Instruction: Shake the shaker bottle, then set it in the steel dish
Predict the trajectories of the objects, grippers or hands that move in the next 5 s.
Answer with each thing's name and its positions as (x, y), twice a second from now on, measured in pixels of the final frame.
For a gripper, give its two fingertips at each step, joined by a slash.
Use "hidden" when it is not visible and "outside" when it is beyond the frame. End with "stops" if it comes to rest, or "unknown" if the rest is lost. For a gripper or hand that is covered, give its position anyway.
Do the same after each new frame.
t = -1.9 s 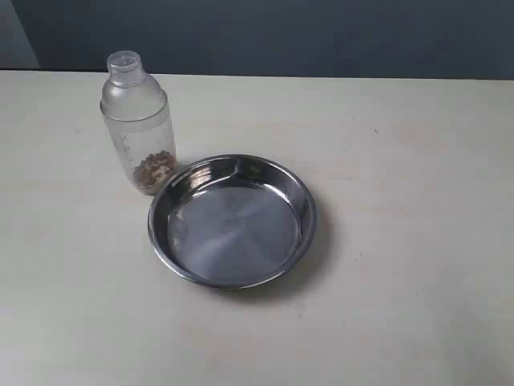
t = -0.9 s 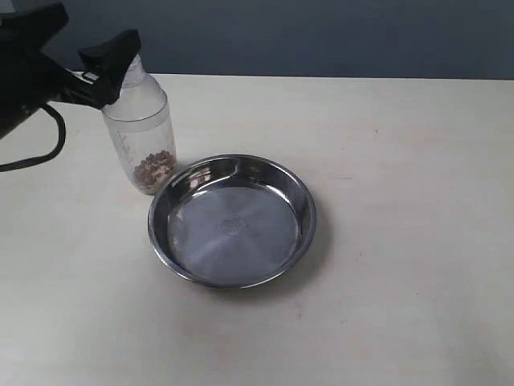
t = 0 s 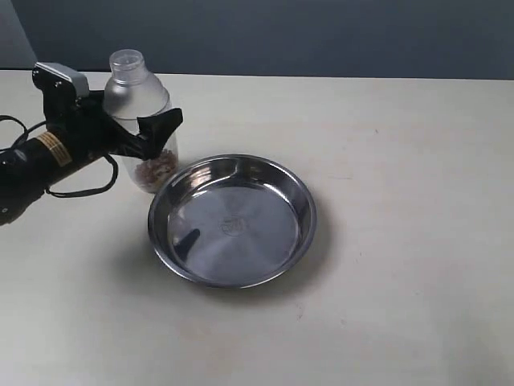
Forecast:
clear plastic shaker bottle: (141, 122) (143, 120) (142, 118) (109, 24) (202, 35) (216, 115) (230, 66) (228, 59) (222, 72) (218, 96) (241, 129)
robot's left gripper: (133, 90)/(181, 110) (140, 112)/(185, 130) (149, 117)/(187, 136) outside (217, 77)/(269, 110) (220, 76)/(275, 102) (215, 124)/(269, 155) (232, 73)/(291, 111) (172, 78)/(231, 97) (244, 121)/(295, 156) (267, 173)/(314, 220)

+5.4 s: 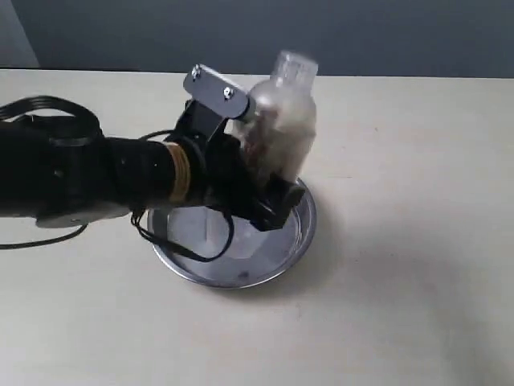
clear plastic shaker bottle: (263, 158) (248, 133) (251, 133) (246, 87) (253, 60) (246, 115) (237, 129) (231, 94) (230, 48) (231, 60) (225, 65)
robot's left gripper: (259, 143)/(312, 176) (254, 52)/(318, 87) (251, 67)/(313, 104) (233, 126)/(288, 165) (246, 49)/(312, 86) (247, 107)/(304, 143) (228, 91)/(285, 128) (234, 32)/(299, 67) (222, 101)/(278, 130) (219, 34)/(284, 62) (222, 90)/(280, 118)

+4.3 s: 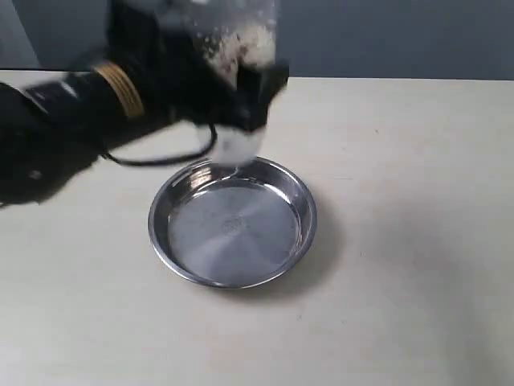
clear plastic shaker bottle: (233, 58) (227, 63) (222, 69) (216, 74) (224, 38) (235, 78) (238, 107) (232, 56) (232, 71) (236, 95) (236, 98)
robot's left gripper: (227, 59)/(288, 84) (218, 84)/(276, 115) (219, 80)/(278, 112) (211, 70)/(273, 98) (214, 109)/(272, 139) (230, 30)/(298, 68) (232, 55)/(296, 91) (234, 120)/(288, 155) (225, 60)/(288, 98) (233, 3)/(304, 41) (228, 95)/(286, 134)

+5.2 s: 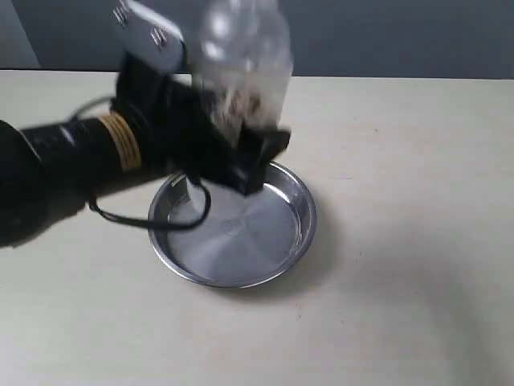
clear plastic shaker bottle: (235, 103) (241, 10) (241, 50) (241, 90) (237, 132) (235, 124) (233, 111) (235, 109) (240, 116) (242, 142) (242, 153)
robot's left gripper: (233, 84)/(293, 118) outside/(308, 24) (239, 118)/(294, 152) (244, 26)/(309, 59) outside/(311, 42) (233, 69)/(292, 102) (228, 88)/(284, 118) (233, 87)/(288, 115) (241, 121)/(291, 146) (238, 139)/(286, 160) (238, 151)/(285, 173)

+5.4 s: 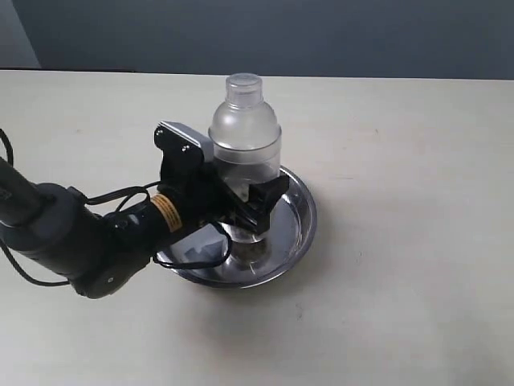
clear plastic shaker bottle: (245, 158) (250, 171) (249, 173) (243, 175) (241, 179) (241, 183) stops
robot's left gripper: (242, 153)/(287, 177) (249, 164)/(290, 193) (253, 156)/(302, 194) (236, 132)/(283, 169) (238, 99)/(288, 141) (190, 30)/(253, 79) (58, 6)/(59, 7) outside outside outside outside

